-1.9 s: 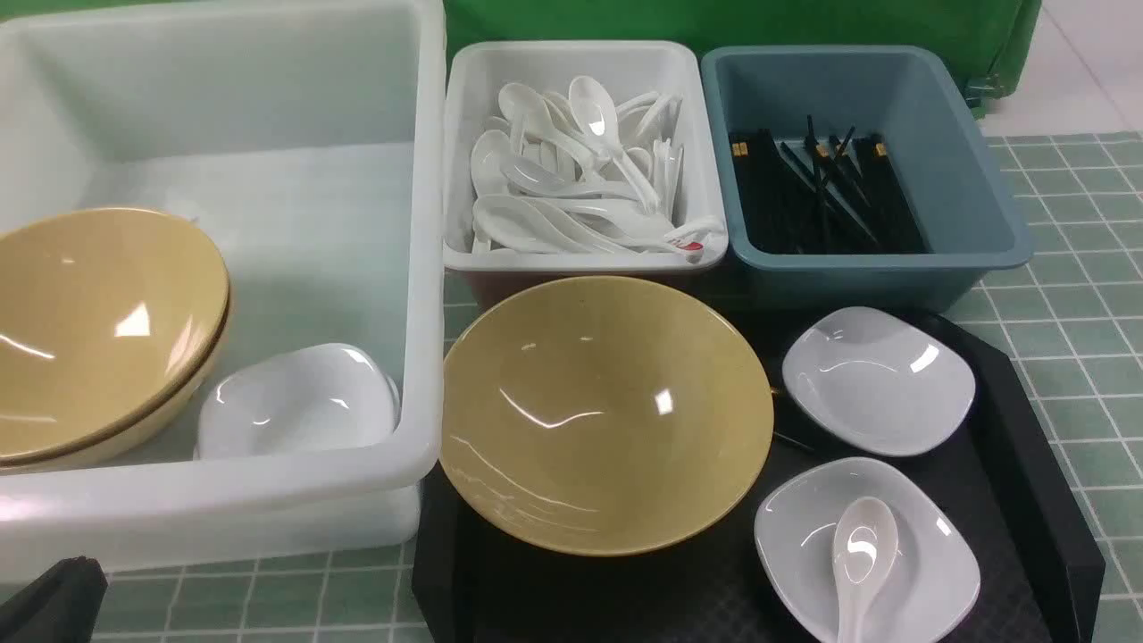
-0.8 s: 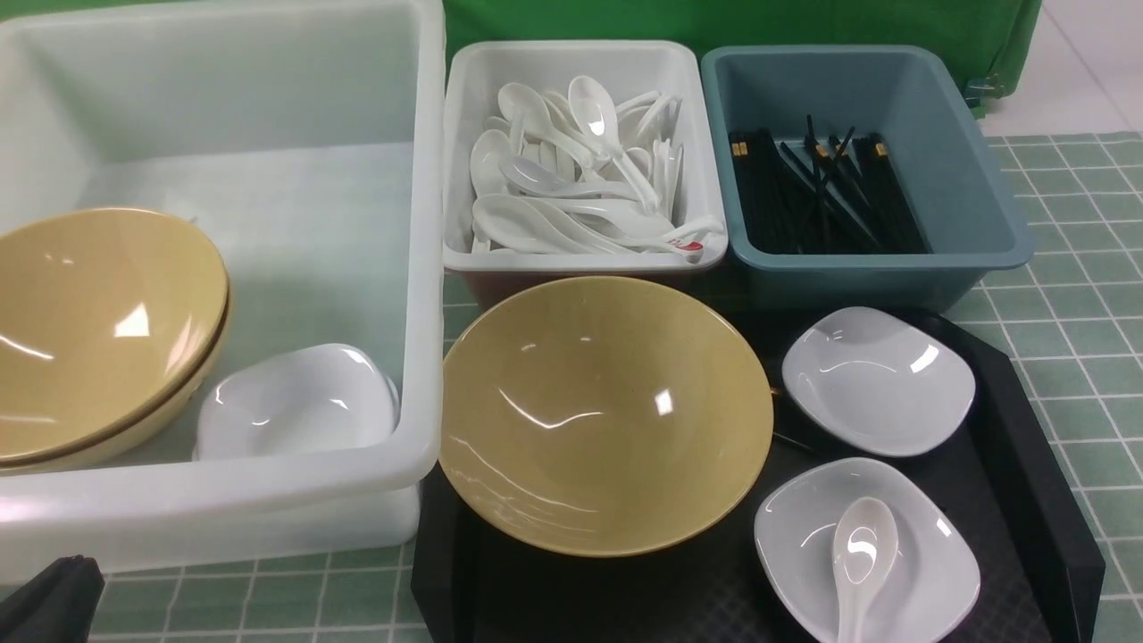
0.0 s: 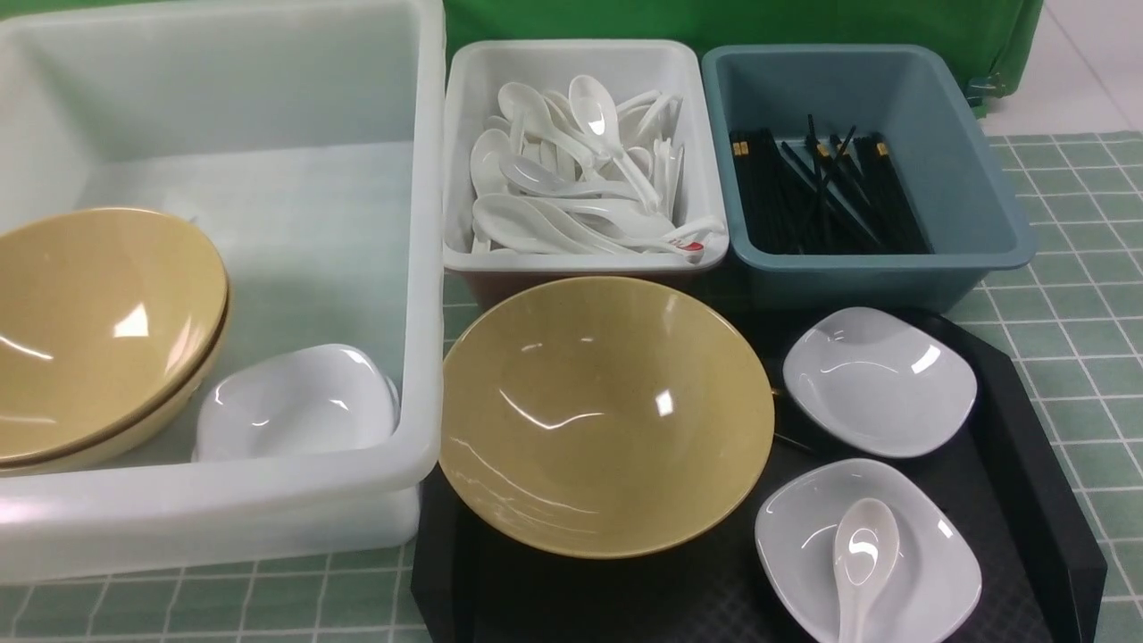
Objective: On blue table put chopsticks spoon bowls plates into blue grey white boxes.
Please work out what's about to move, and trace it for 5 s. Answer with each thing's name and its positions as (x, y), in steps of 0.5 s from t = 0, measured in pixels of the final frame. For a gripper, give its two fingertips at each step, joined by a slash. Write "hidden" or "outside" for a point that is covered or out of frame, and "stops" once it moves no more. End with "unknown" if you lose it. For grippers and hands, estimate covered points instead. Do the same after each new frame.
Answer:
large tan bowl: (605, 414) (605, 414) (605, 414) (605, 422) (650, 432) (650, 432) (577, 294) (460, 187) (57, 275) (67, 299) (74, 318)
white soup spoon: (861, 575) (861, 575) (861, 575) (861, 575) (861, 575) (861, 575) (885, 578) (905, 581) stops
small white dish: (868, 555) (868, 555) (868, 555) (868, 555) (868, 555) (868, 555) (893, 562) (914, 568) stops
robot's left gripper: outside outside (604, 342)/(604, 342) (743, 461)/(743, 461) (681, 299)/(719, 322) (539, 322)/(595, 358) (581, 346)/(591, 352) (221, 29)/(222, 29) outside outside outside
robot's right gripper: outside outside (1062, 550)/(1066, 547) (1036, 546)/(1041, 543) (1035, 544)/(1040, 541) (1035, 544)/(1040, 540) (1035, 545)/(1040, 541) (1034, 544)/(1040, 540) (1036, 531)/(1042, 527) (1024, 537)/(1032, 532) (937, 611)/(994, 594)

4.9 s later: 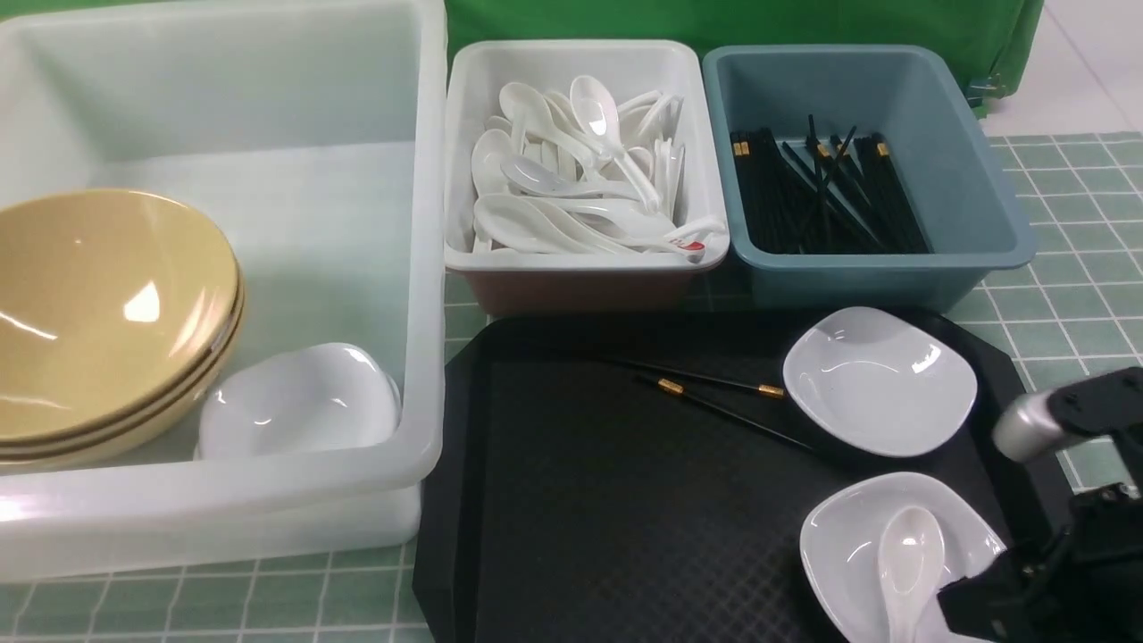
white soup spoon: (909, 582) (896, 576) (847, 465) (650, 208) (604, 144) stops
small white dish: (914, 568) (914, 568) (914, 568) (914, 568) (914, 568) (899, 564) (453, 313) (317, 336) (293, 414) stops
small white dish: (879, 380) (879, 380) (879, 380) (879, 380) (879, 380) (879, 380) (879, 380) (879, 380) (879, 380) (862, 416) (847, 437)
black chopstick with gold band: (789, 441) (789, 441) (789, 441) (789, 441) (789, 441) (789, 441) (789, 441) (789, 441) (789, 441) (782, 455) (776, 469)
robot's left gripper: outside (63, 252)/(64, 252) (133, 472)/(133, 472) (148, 468)/(148, 468) (44, 466)/(44, 466) outside outside stops
robot's right gripper: (952, 612)/(1001, 590) (881, 562)/(925, 564) (853, 496)/(860, 495) (607, 48)/(631, 37) (879, 362)/(932, 332) (942, 562)/(969, 545) (579, 233)/(588, 225) (334, 352)/(361, 321) (703, 305)/(751, 259) (832, 440)/(870, 424) (855, 381)/(898, 366)

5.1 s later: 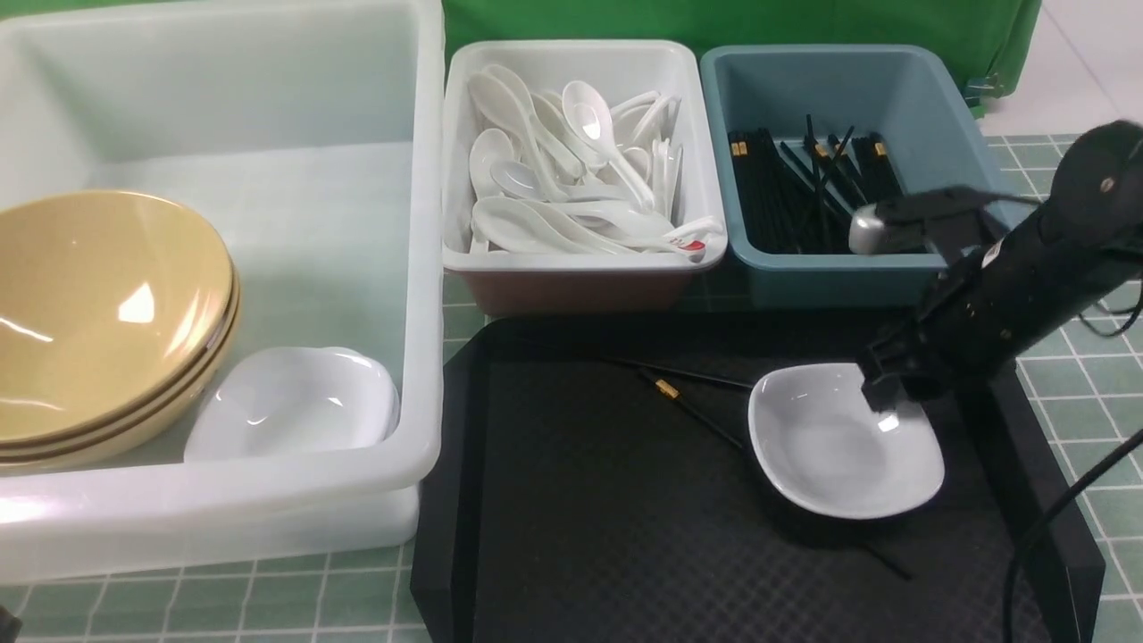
small white dish: (845, 439) (625, 409) (406, 378) (295, 400) stops
black chopstick with gold band: (775, 472) (732, 499) (689, 527) (672, 538) (678, 535) (710, 517) (835, 185) (850, 149) (838, 177) (836, 179) (825, 186)
black chopstick with gold band: (705, 379) hidden hidden (705, 379) hidden (705, 379) (705, 379) (705, 379) (701, 383) (679, 386) (804, 411)
robot's right gripper: (867, 400)/(913, 388) (864, 316)/(871, 314) (320, 228)/(331, 218) (406, 316)/(453, 258) (638, 499)/(667, 465) (655, 511)/(660, 504) (805, 67)/(813, 62) (821, 258)/(858, 230) (729, 415)/(747, 381) (739, 417)/(744, 409) (845, 125)/(862, 116)

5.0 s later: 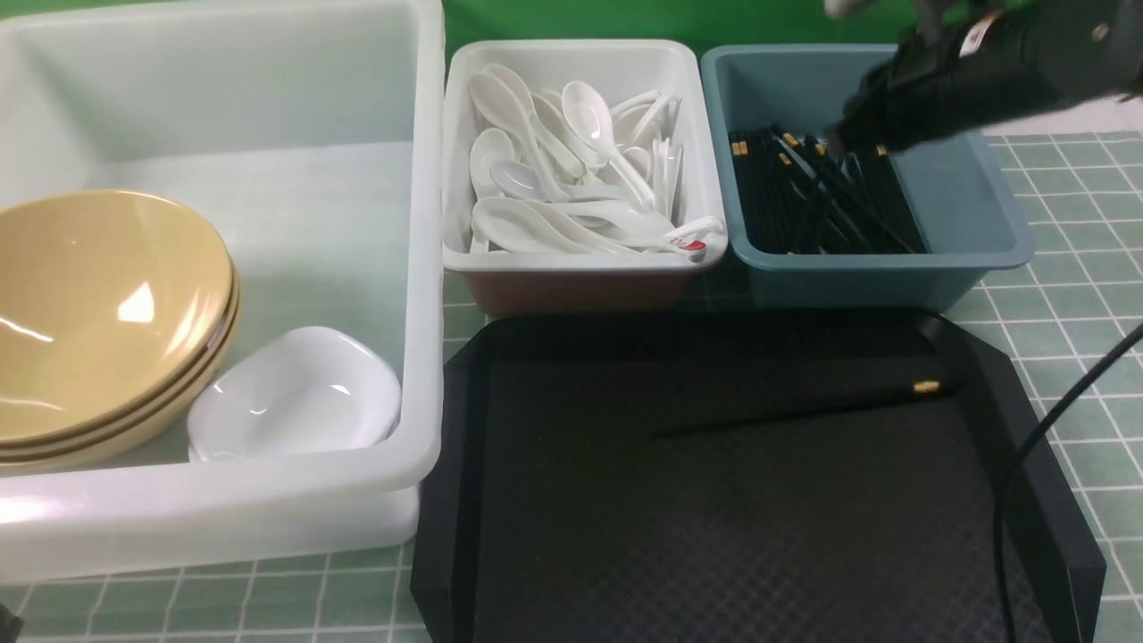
black chopstick with gold band: (804, 411) (768, 436) (753, 442) (822, 200) (842, 185) stops
robot's right gripper: (845, 125)/(862, 116) (840, 403)/(858, 374) (794, 447)/(797, 428) (781, 202)/(786, 193) (814, 177)/(842, 158) (988, 221)/(993, 216) (1072, 559)/(1078, 554) outside outside stops

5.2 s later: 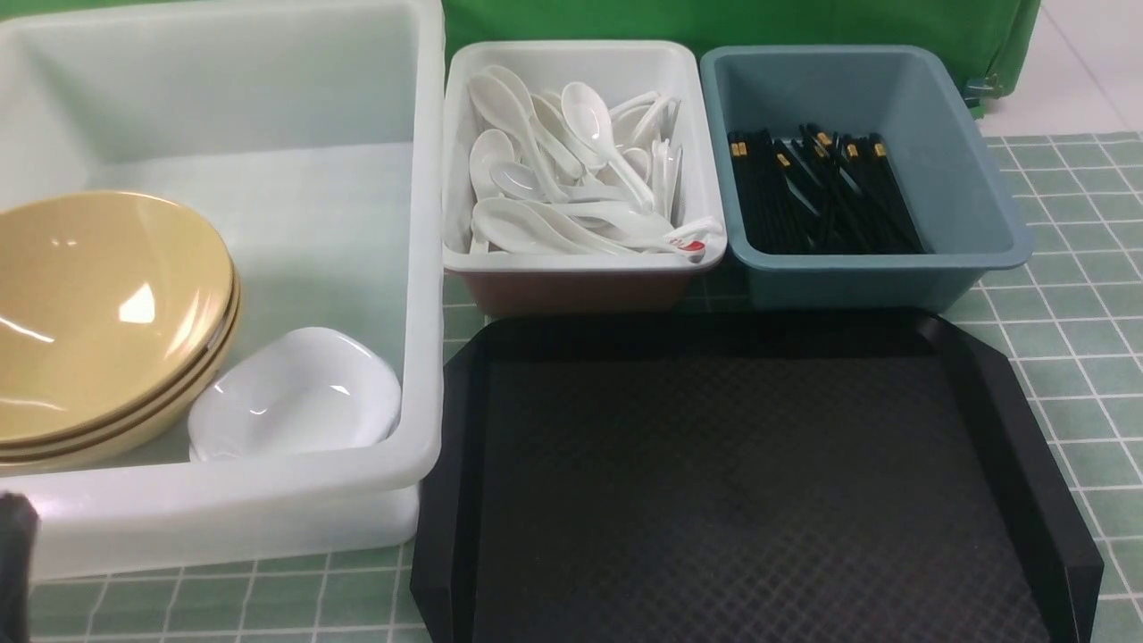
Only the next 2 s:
robot's left gripper: (20, 510)/(21, 510) (81, 581)/(82, 581) stops

